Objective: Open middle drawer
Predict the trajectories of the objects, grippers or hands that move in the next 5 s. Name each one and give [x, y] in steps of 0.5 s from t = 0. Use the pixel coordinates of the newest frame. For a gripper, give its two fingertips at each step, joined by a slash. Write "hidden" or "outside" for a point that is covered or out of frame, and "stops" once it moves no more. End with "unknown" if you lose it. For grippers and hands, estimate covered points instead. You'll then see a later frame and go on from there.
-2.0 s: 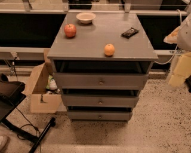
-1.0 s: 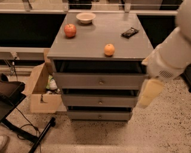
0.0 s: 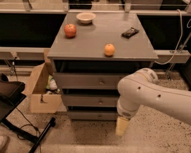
robot gripper: [119, 135]/[122, 97] [118, 133]/[121, 98] [118, 130]/[121, 98] [118, 126]/[121, 97] [119, 123]/[121, 97] [120, 121]/[122, 96] [123, 119]/[124, 94] [123, 119]/[124, 95] [124, 119]/[124, 95] [126, 117]/[126, 97] [126, 112]/[126, 100]

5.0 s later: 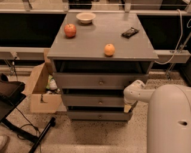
gray drawer with round knob: [100, 99] [100, 100] [100, 102] [100, 103] [100, 102] [100, 103] [100, 103] [100, 104] [100, 108] [100, 111] [100, 111]
robot gripper: [126, 112]/[126, 100] [127, 111]/[127, 102] [127, 110]/[127, 104] [128, 109]/[127, 105] [128, 108]/[127, 105] [127, 114]/[127, 101] [127, 120]/[127, 98] [125, 123]/[126, 104] [124, 125]/[124, 115] [124, 127]/[124, 123] [124, 129]/[124, 124]

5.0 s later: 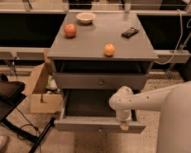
robot gripper: [124, 129]/[124, 124] [125, 131]/[125, 121] [127, 140]/[125, 113] [126, 141]/[126, 111] [127, 141]/[128, 110] [128, 140]/[130, 110] [128, 141]/[130, 112] [127, 142]/[128, 119] [127, 140]/[128, 122] [128, 138]/[128, 125] [128, 136]/[128, 127]

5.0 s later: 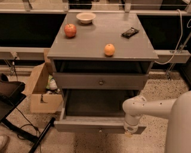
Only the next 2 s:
robot gripper: [128, 136]/[128, 127] [127, 141]/[128, 123] [126, 146]/[128, 120] [126, 149]/[128, 117] [126, 149]/[128, 117]

